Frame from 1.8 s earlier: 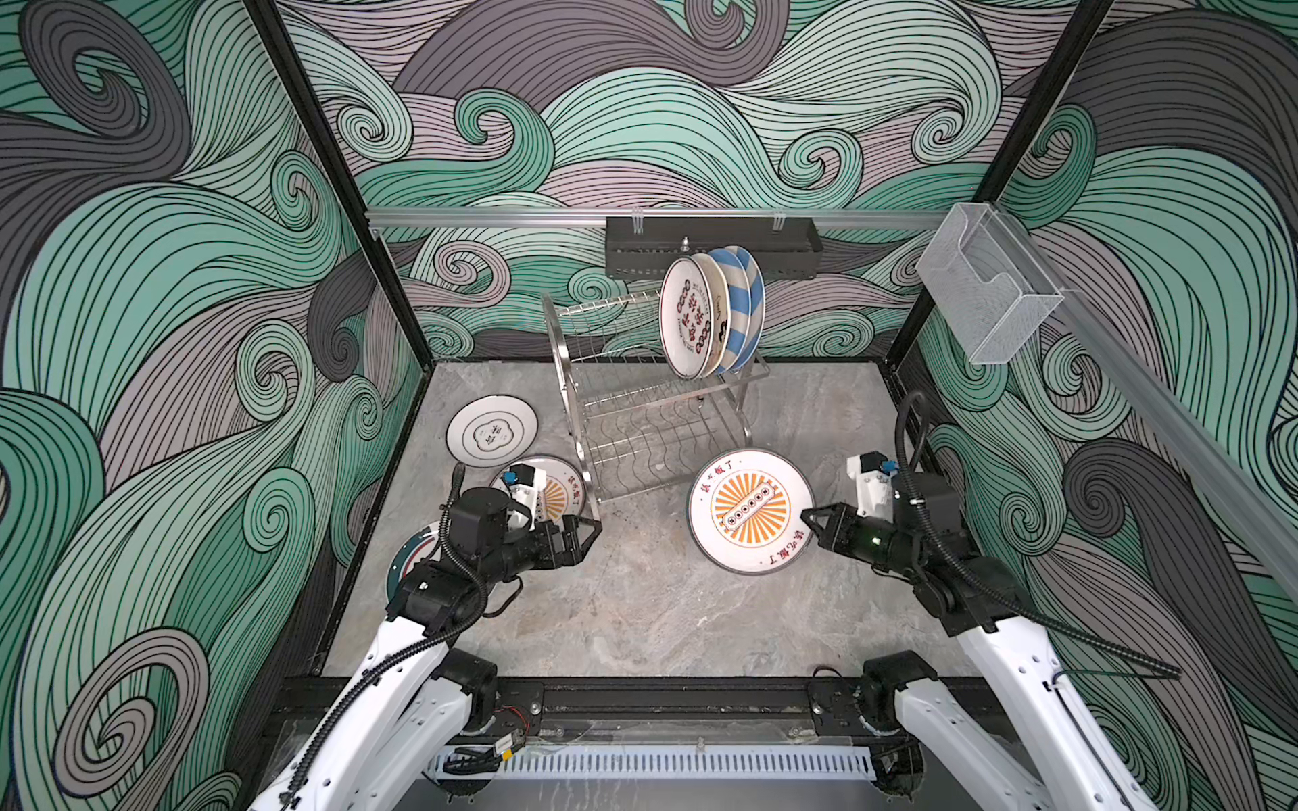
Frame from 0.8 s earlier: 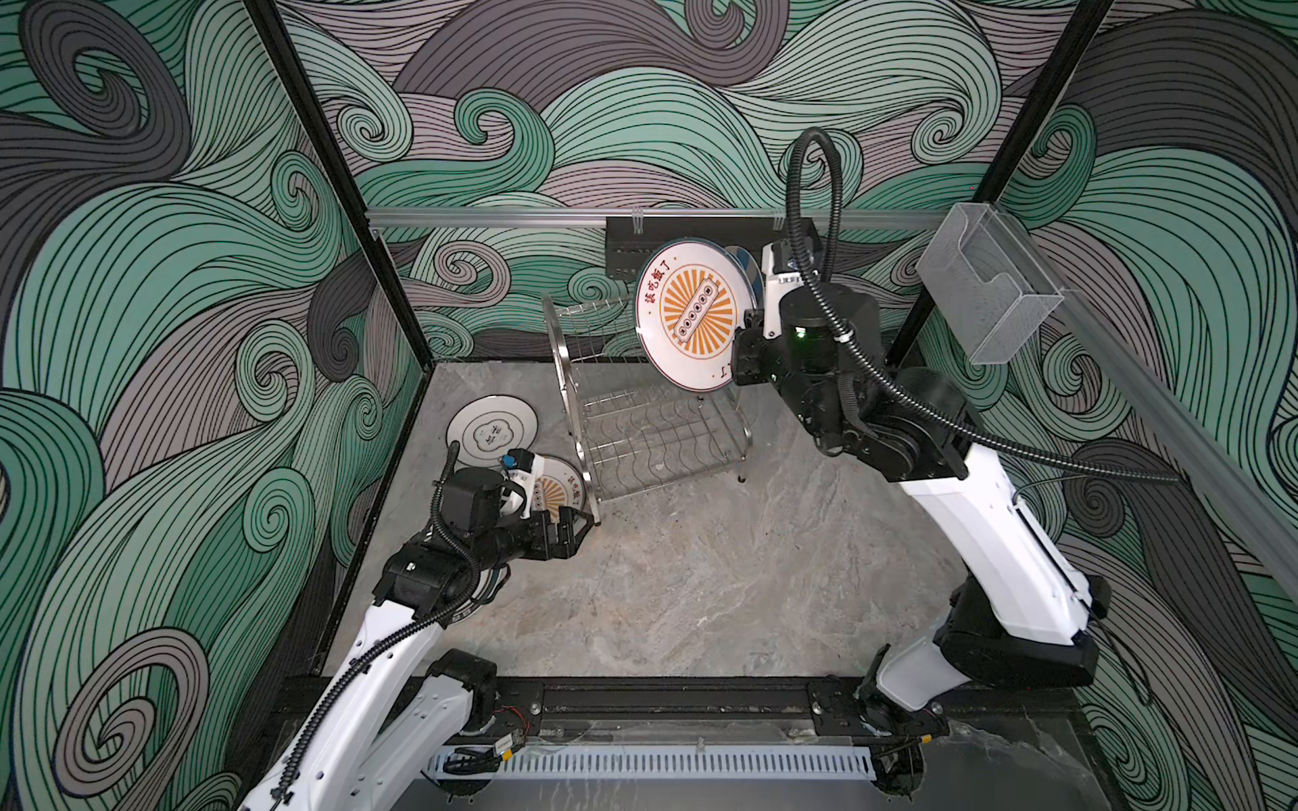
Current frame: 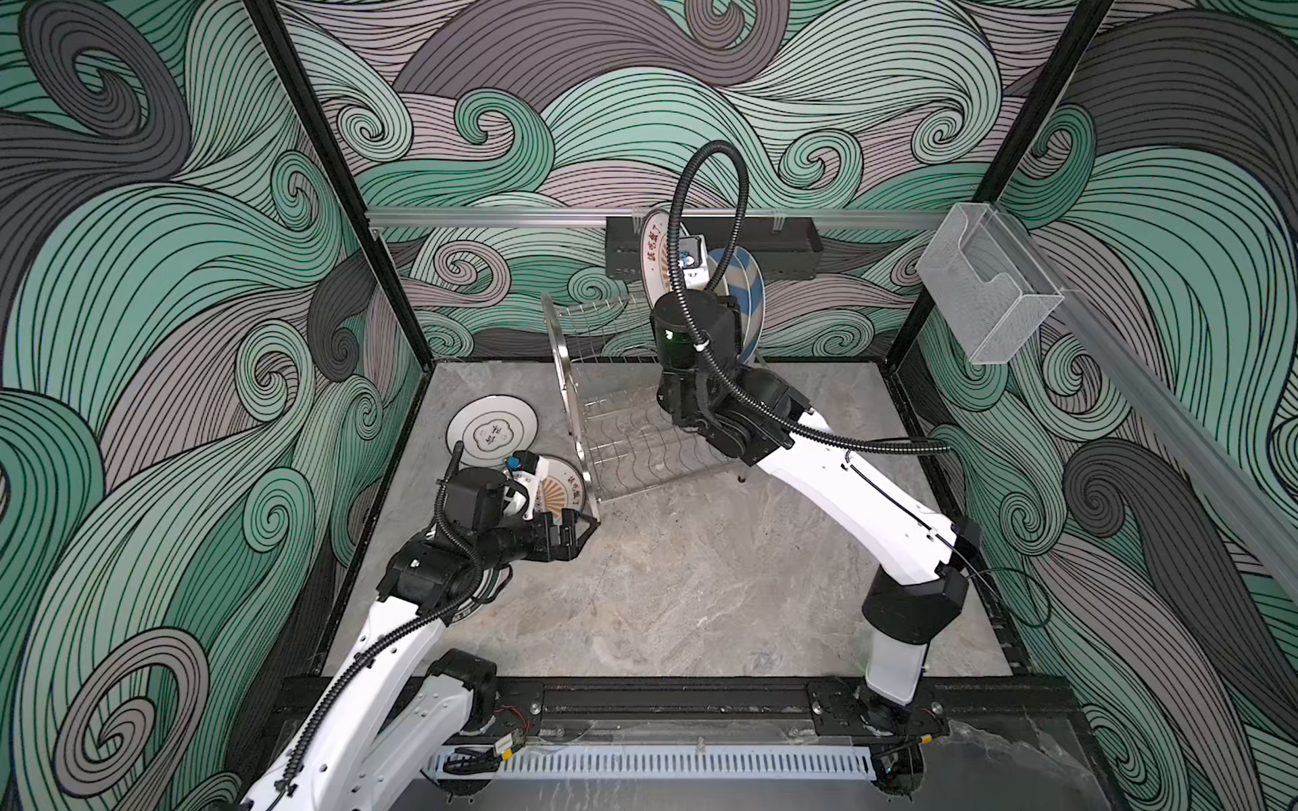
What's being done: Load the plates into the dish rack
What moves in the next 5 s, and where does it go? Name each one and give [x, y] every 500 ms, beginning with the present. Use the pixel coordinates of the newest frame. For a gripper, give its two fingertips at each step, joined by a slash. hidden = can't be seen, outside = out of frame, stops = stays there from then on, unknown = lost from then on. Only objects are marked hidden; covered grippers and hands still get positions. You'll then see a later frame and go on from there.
white plate with orange sunburst: [661, 276] [663, 290] [667, 300] [667, 309] [669, 314] stops
robot's left gripper: [551, 521]/[595, 523] [552, 521]/[596, 523] [552, 521]/[596, 523] [552, 522]/[596, 523] [552, 522]/[596, 523] [552, 522]/[596, 523] [532, 528]/[581, 525] [500, 544]/[553, 529] [484, 571]/[536, 547] [486, 584]/[536, 560] [504, 584]/[553, 561]
robot's right gripper: [706, 285]/[709, 285] [695, 298]/[698, 298] [699, 305]/[703, 305] [701, 311]/[705, 311] [694, 318]/[703, 318] [675, 321]/[705, 317] [669, 321]/[717, 309] [699, 500]/[741, 466] [725, 571]/[760, 534] stops

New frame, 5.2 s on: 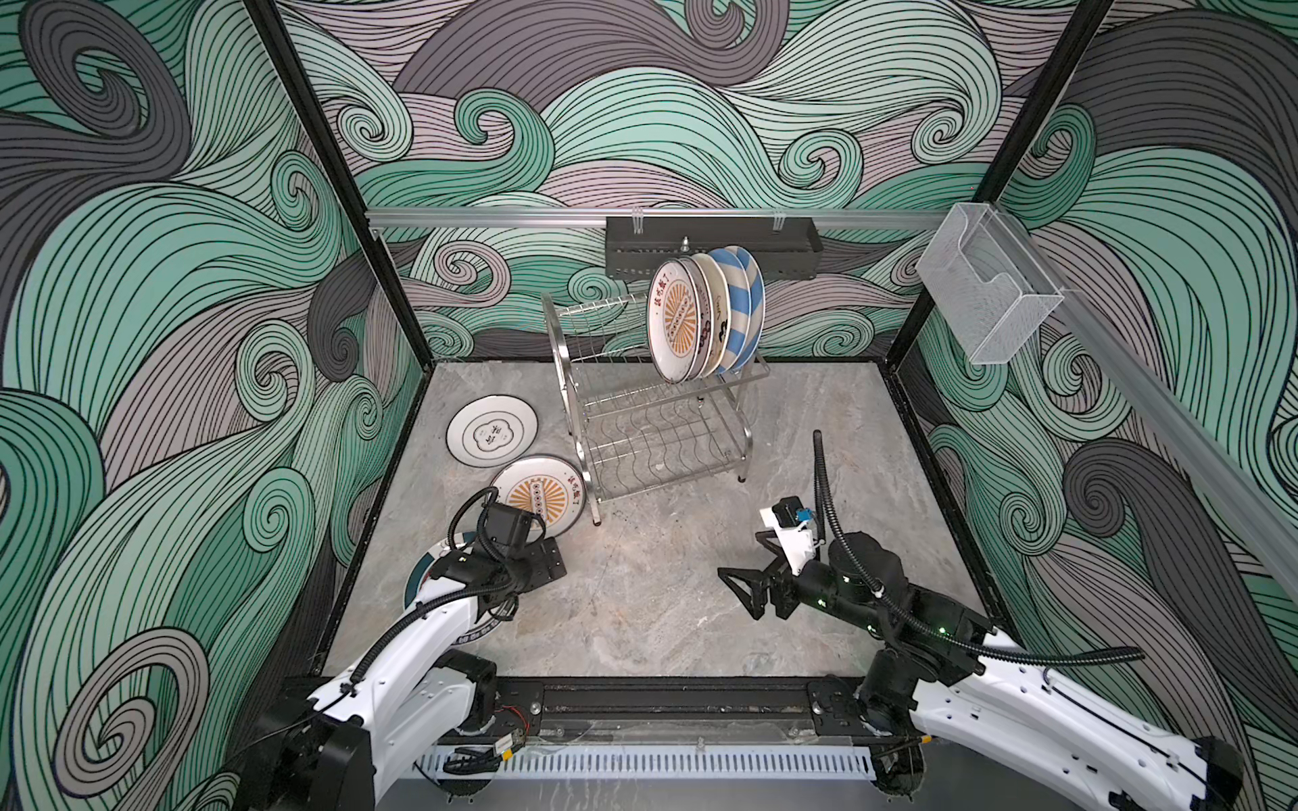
white plate with teal and red rim: [456, 588] [503, 604] [542, 596] [582, 588] [582, 588] [582, 588] [586, 588] [592, 588] [596, 588] [626, 538] [656, 488]
robot's left gripper: [512, 583]/[560, 560] [545, 582]/[592, 566] [591, 568]/[639, 562] [621, 544]/[671, 545] [507, 561]/[557, 541] [516, 579]/[564, 558] [530, 586]/[576, 565] [538, 589]/[582, 569] [542, 592]/[585, 573] [540, 566]/[585, 550] [537, 532]/[584, 518]
robot's right gripper: [718, 572]/[754, 539] [716, 575]/[752, 544] [733, 584]/[770, 556] [734, 587]/[772, 567] [665, 596]/[700, 584] [624, 595]/[655, 587] [615, 589]/[641, 585] [626, 588]/[642, 587] [638, 586]/[644, 587] [658, 572]/[660, 572] [723, 551]/[725, 551]

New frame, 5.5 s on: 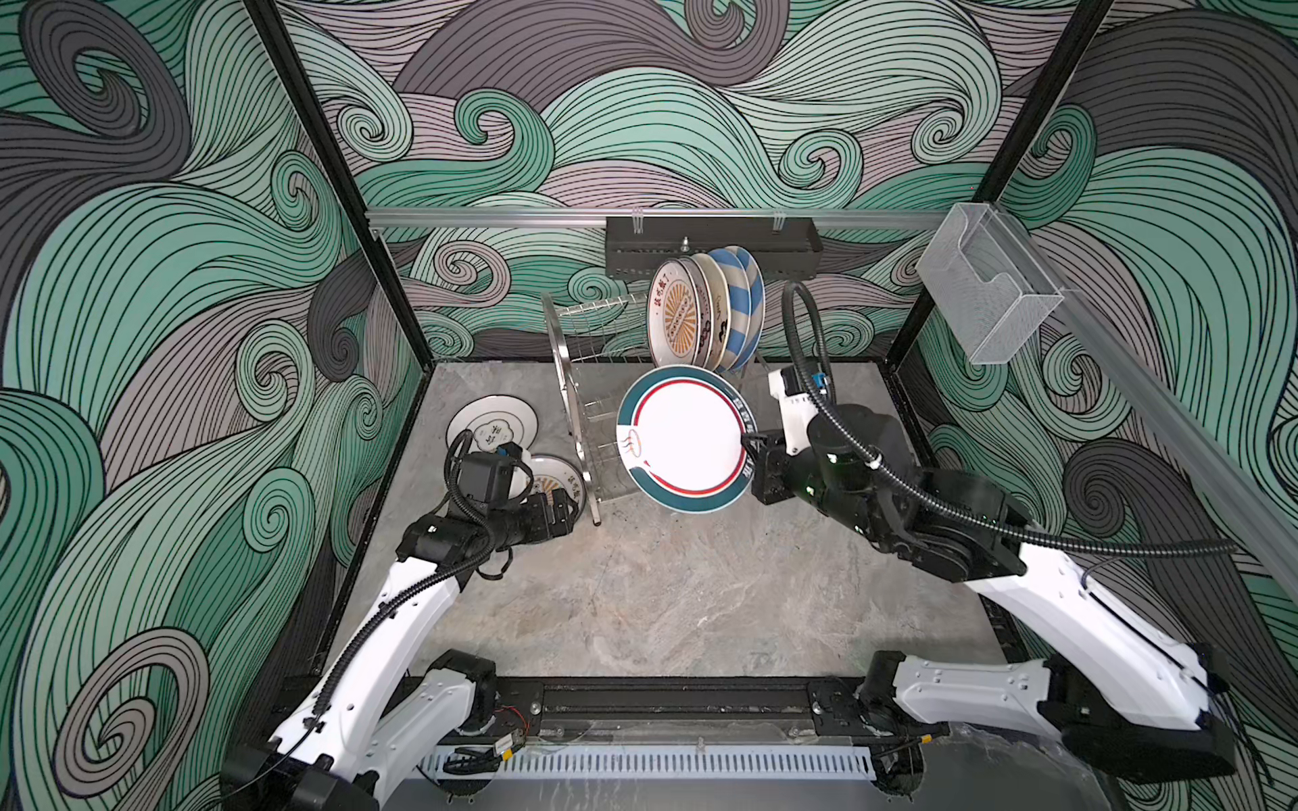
white plate with teal and red rim: [685, 438] [670, 345] [643, 294] [646, 292] [649, 300] [651, 309] [654, 318] stops
robot's right gripper: [744, 438]/[747, 437] [720, 324]/[724, 324] [684, 307]/[687, 307] [681, 307]/[684, 307] [682, 316]/[685, 316] [677, 329]/[680, 329] [672, 331]/[684, 331] [663, 319]/[699, 316] [717, 411]/[782, 383] [754, 554]/[801, 527] [749, 570]/[791, 547]

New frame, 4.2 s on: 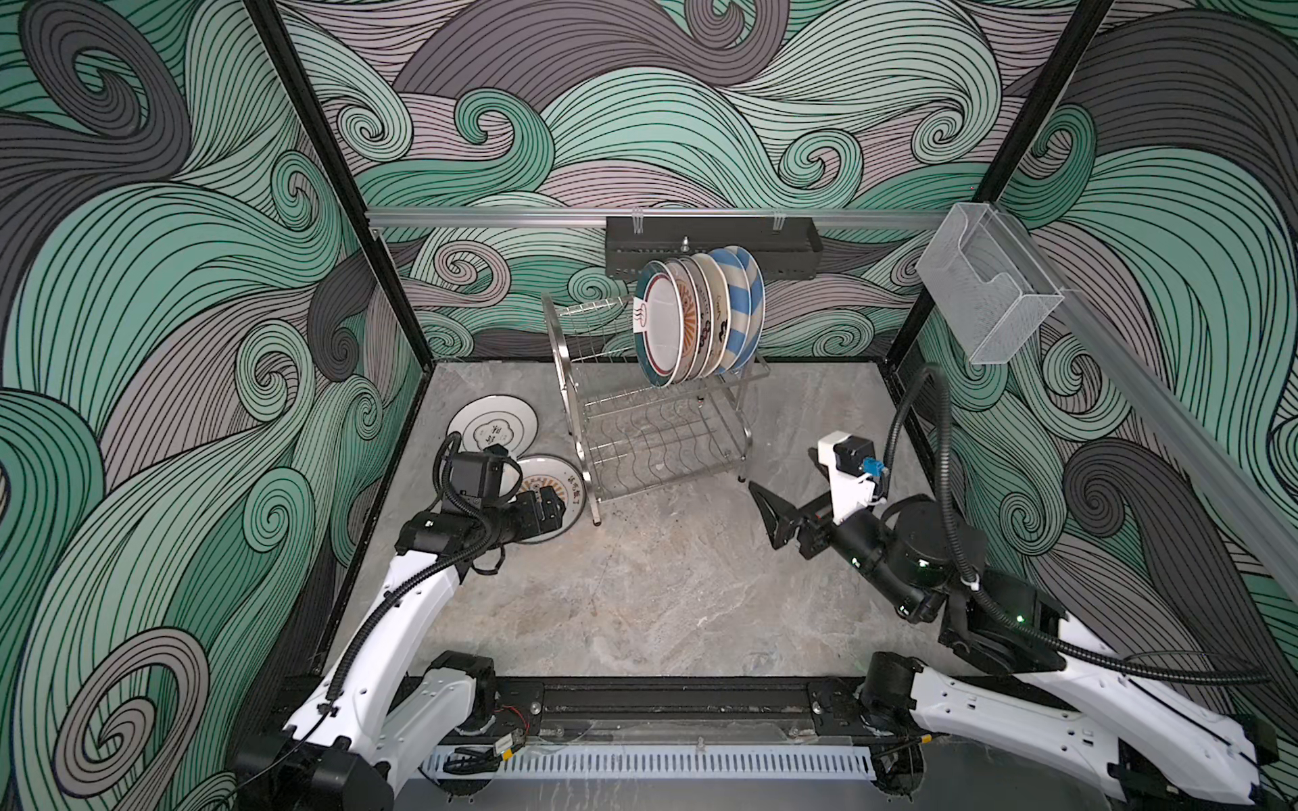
white plate with orange sunburst: [538, 499] [538, 499] [538, 499] [538, 499] [534, 500] [528, 519] [534, 552] [556, 572] [566, 578] stops
robot's left gripper: [515, 522]/[563, 506] [511, 525]/[557, 504] [512, 515]/[558, 495] [517, 520]/[562, 502] [519, 528]/[564, 510] [529, 550]/[574, 530] [561, 570]/[605, 553] [602, 567]/[648, 555] [566, 532]/[615, 520] [496, 556]/[544, 531] [509, 575]/[555, 551]
robot's right gripper: [748, 485]/[804, 453] [758, 561]/[802, 538] [742, 577]/[784, 553] [750, 579]/[789, 554] [748, 582]/[789, 558] [744, 584]/[786, 560] [736, 566]/[778, 552] [722, 566]/[761, 558] [689, 570]/[717, 567] [631, 572]/[656, 569] [610, 583]/[635, 581]

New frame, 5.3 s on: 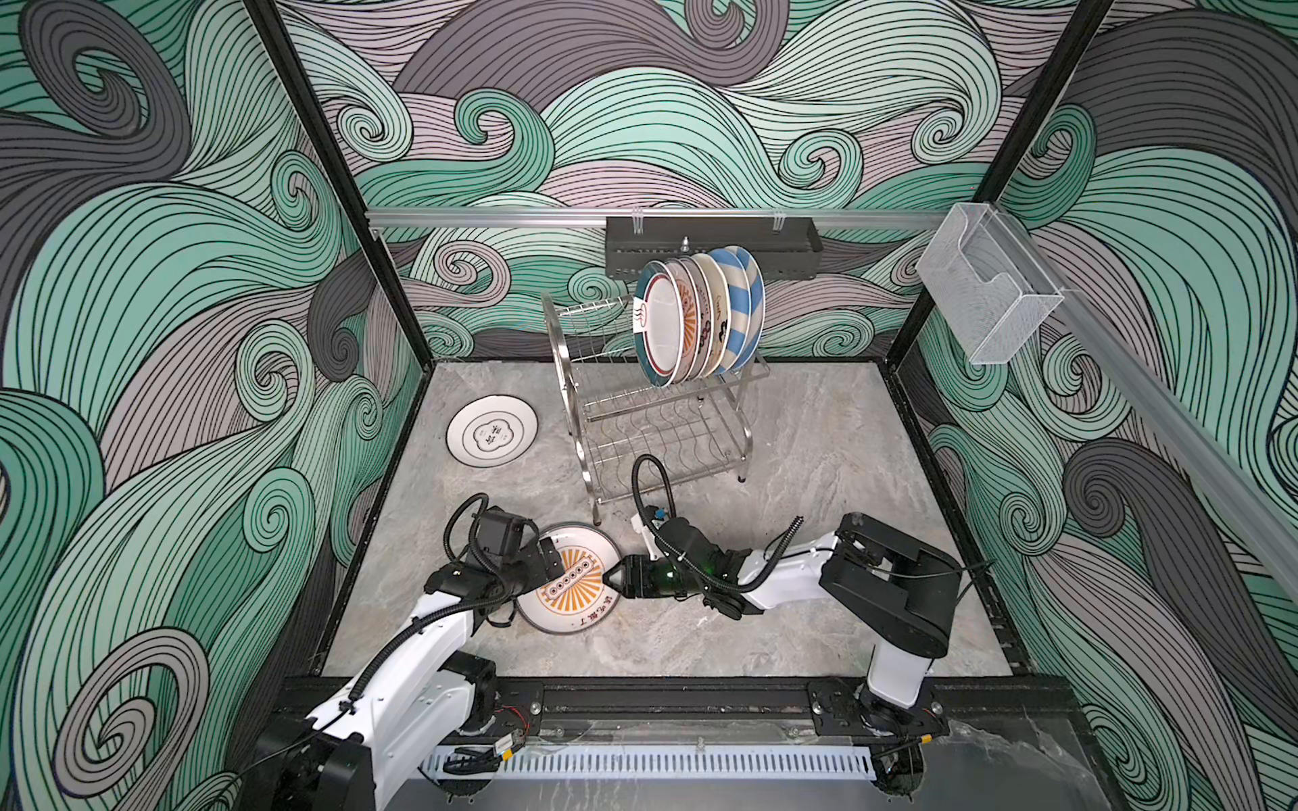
white plate with orange sunburst: [570, 578] [578, 576] [598, 574] [619, 572] [631, 497] [643, 423] [649, 355] [627, 318] [618, 303] [626, 307] [631, 314]
robot's left gripper: [514, 581]/[559, 557] [525, 586]/[569, 562] [525, 587]/[569, 564] [530, 554]/[574, 533] [521, 517]/[570, 504] stops
robot's right gripper: [604, 580]/[625, 580] [611, 578]/[622, 579] [622, 576]/[624, 576] [663, 574]/[665, 574] [740, 543]/[743, 542] [727, 464]/[730, 463] [700, 359]/[705, 358] [669, 327]/[673, 326] [654, 326]/[658, 326] [659, 330]/[663, 330] [664, 336]/[667, 336]

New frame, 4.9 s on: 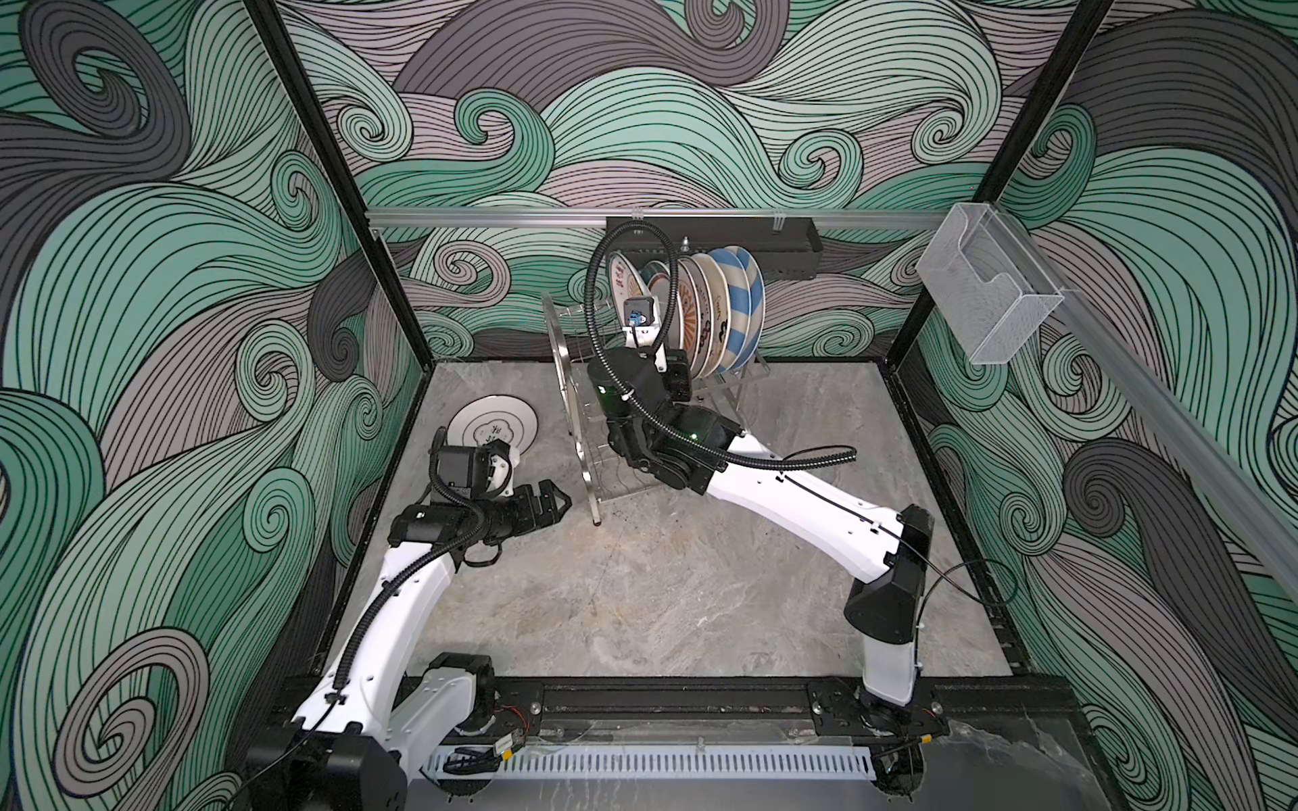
white plate with orange sunburst: [631, 312] [630, 321] [630, 323] [634, 313] [642, 294] [633, 300] [632, 301] [639, 292] [644, 289] [640, 307] [639, 318]
robot's right gripper: [663, 335]/[667, 335] [658, 344]/[662, 344] [658, 341]/[662, 341] [662, 334]/[666, 334] [670, 306]/[675, 307] [664, 319]/[668, 319] [659, 330]/[662, 331] [662, 324]/[666, 324] [674, 313]/[678, 313] [669, 327]/[672, 327] [667, 335]/[670, 335]

